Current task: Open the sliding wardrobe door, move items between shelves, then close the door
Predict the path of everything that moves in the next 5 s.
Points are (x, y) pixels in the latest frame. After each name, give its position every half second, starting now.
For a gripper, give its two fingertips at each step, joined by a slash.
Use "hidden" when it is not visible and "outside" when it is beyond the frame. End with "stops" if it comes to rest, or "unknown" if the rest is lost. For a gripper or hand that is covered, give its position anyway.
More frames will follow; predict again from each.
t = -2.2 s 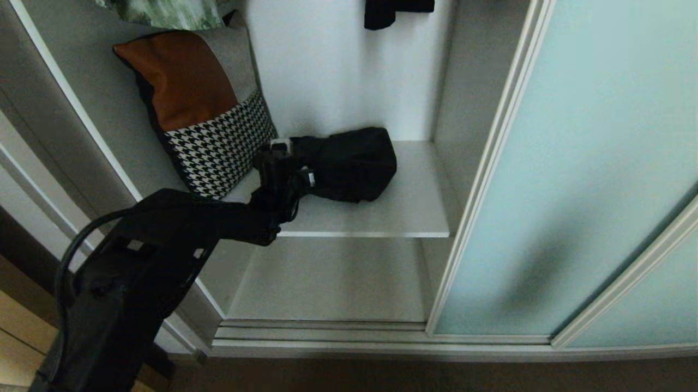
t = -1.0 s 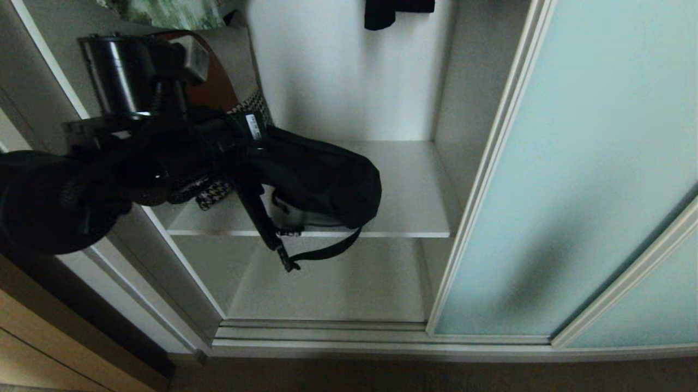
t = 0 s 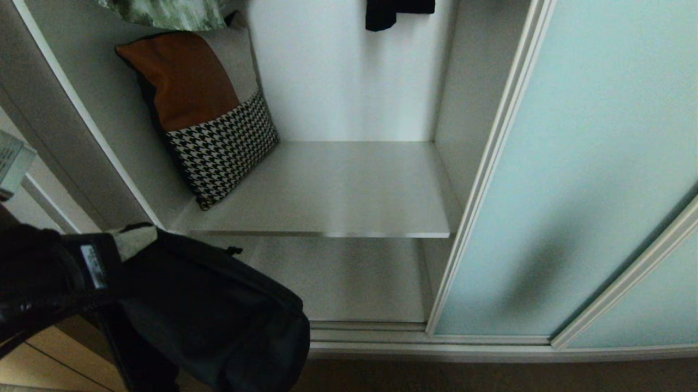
black bag: (202, 314) (168, 358) (158, 362) (156, 362) (156, 362) (157, 363) (159, 363) (161, 361) (165, 354) (169, 346) (176, 336)
robot's left gripper: (128, 217)/(138, 216) (95, 289)/(105, 288) (76, 299)/(85, 298) (75, 301)/(84, 300) (76, 301)/(85, 300) (74, 305)/(83, 304) (75, 312)/(84, 312) (76, 316)/(85, 316) (83, 322)/(91, 321) (90, 321)/(98, 320) (95, 318)/(102, 317)

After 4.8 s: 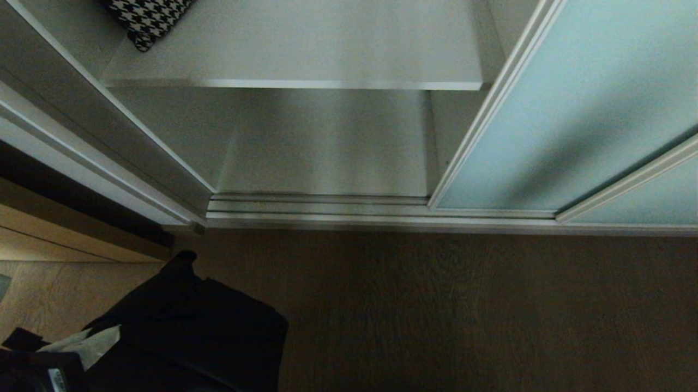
black bag: (172, 341) (178, 332) (183, 323) (187, 315) (198, 290) (213, 241) (217, 211) (215, 184) (212, 146) (229, 136) (238, 129)
robot's left gripper: (94, 319)/(101, 318) (98, 318)/(105, 317) (99, 319)/(106, 318) (103, 324)/(109, 324) (117, 286)/(122, 285) (142, 208)/(147, 206) (158, 181)/(163, 179) (146, 129)/(151, 128) (131, 77)/(136, 75) (159, 78)/(163, 77) (185, 82)/(189, 81)

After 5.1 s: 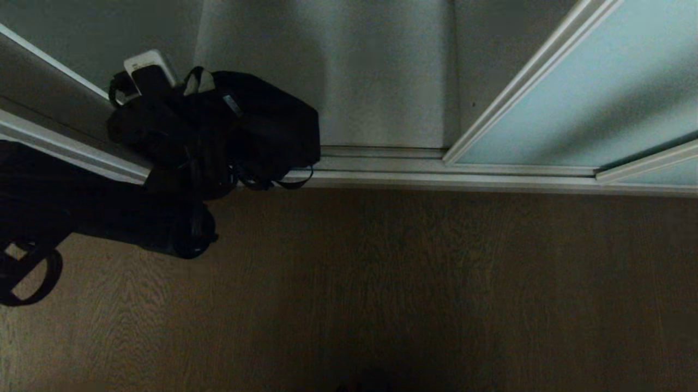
black bag: (240, 127) (249, 126) (257, 125) (256, 126) (253, 127) (254, 130) (254, 139) (252, 151) (249, 161) (247, 161) (244, 158)
robot's left gripper: (187, 73)/(191, 72) (209, 72)/(213, 71) (221, 95)/(224, 94) (212, 119)/(215, 118) (208, 127)/(210, 126) (212, 129)/(215, 129) (213, 128)/(215, 127) (212, 128)/(215, 127) (213, 127)/(215, 127) (209, 125)/(211, 125) (198, 118)/(205, 116)

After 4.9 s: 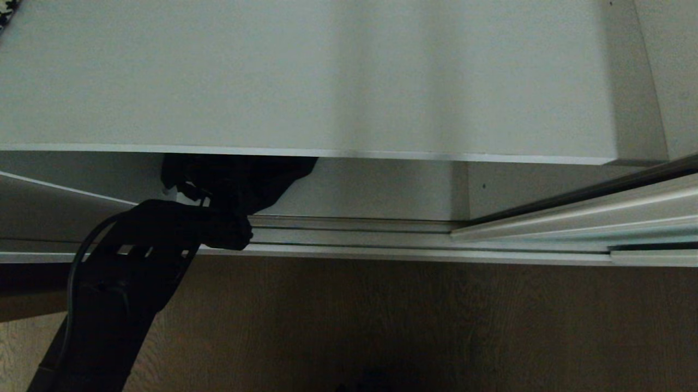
black bag: (243, 159) (245, 156) (246, 155) (247, 153) (248, 152) (249, 146) (255, 115) (258, 92) stops
robot's left gripper: (201, 119)/(204, 118) (183, 115)/(210, 106) (186, 120)/(223, 107) (205, 106)/(205, 106) (204, 106)/(205, 105) (208, 108)/(209, 107) (209, 109)/(210, 108) (207, 107)/(208, 106) (200, 113)/(201, 113) (158, 123)/(159, 123) (10, 97)/(12, 96)

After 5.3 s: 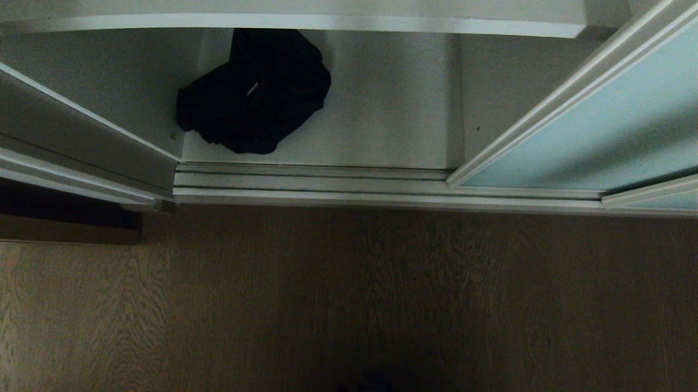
black bag: (258, 91) (258, 91) (258, 91) (258, 91) (258, 91) (258, 91) (264, 109) (272, 133) (279, 157) (285, 179) (289, 199)

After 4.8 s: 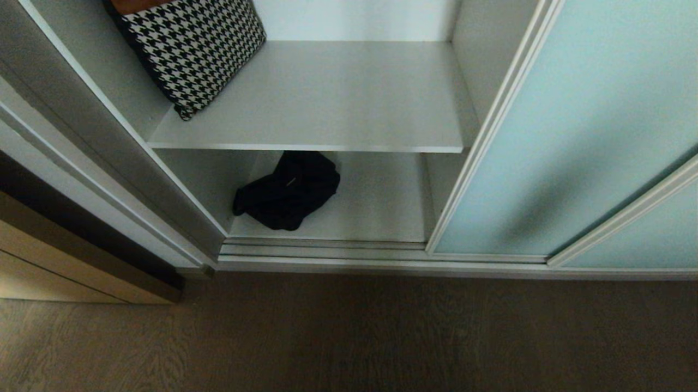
black bag: (288, 192) (291, 210) (295, 226) (296, 233) stops

